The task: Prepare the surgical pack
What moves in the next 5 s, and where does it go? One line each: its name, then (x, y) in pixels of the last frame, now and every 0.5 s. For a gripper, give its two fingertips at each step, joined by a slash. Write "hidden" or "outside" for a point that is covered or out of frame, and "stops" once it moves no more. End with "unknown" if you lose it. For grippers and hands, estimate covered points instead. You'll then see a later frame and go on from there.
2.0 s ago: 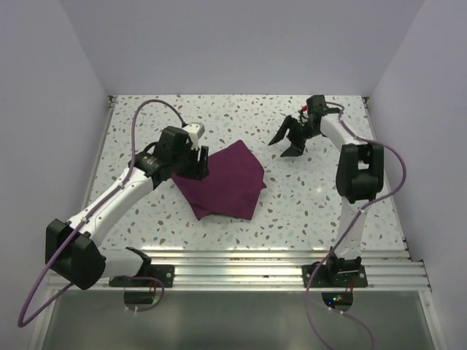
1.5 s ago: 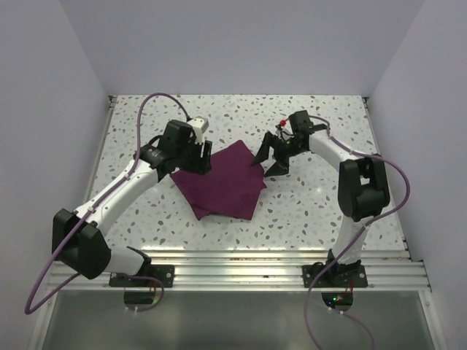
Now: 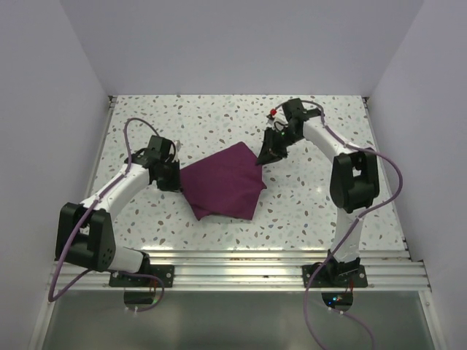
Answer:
robot's left gripper: (179, 190)/(181, 190) (176, 179)/(186, 178) (201, 186)/(215, 193) (208, 196)/(220, 208) (209, 198)/(221, 210) (213, 198)/(217, 201) (217, 198)/(217, 198) (219, 200)/(219, 200) (221, 200)/(221, 200) (222, 197)/(222, 197) (227, 199)/(227, 199)
robot's right gripper: (257, 164)/(259, 165) (262, 181)/(267, 182) (266, 174)/(282, 179) (263, 190)/(278, 198) (256, 190)/(271, 198) (253, 198)/(266, 205) (253, 202)/(255, 205) (236, 198)/(236, 198) (230, 197)/(230, 197) (226, 189)/(226, 189) (236, 191)/(237, 192)

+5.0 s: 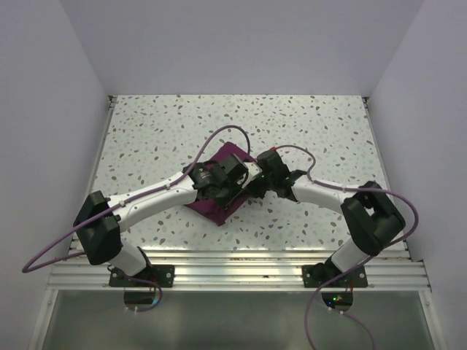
folded purple cloth: (220, 184) (220, 186) (220, 186) (220, 187) (220, 187) (220, 187) (218, 176) (215, 157) stops
robot's left gripper: (227, 200)/(227, 200) (230, 202)/(238, 213) (231, 191)/(239, 197) (228, 209)/(234, 213) (234, 192)/(243, 198) (238, 211)/(243, 214) (222, 211)/(227, 212) (210, 190)/(217, 191) (204, 188)/(213, 190) (167, 161)/(180, 159) (166, 162)/(178, 158)
robot's right gripper: (237, 190)/(238, 191) (263, 183)/(265, 184) (246, 160)/(247, 161) (250, 189)/(251, 190) (249, 167)/(250, 167) (254, 188)/(255, 189) (259, 194)/(260, 194) (257, 181)/(258, 182) (250, 167)/(253, 170) (246, 165)/(253, 169) (249, 168)/(249, 168)

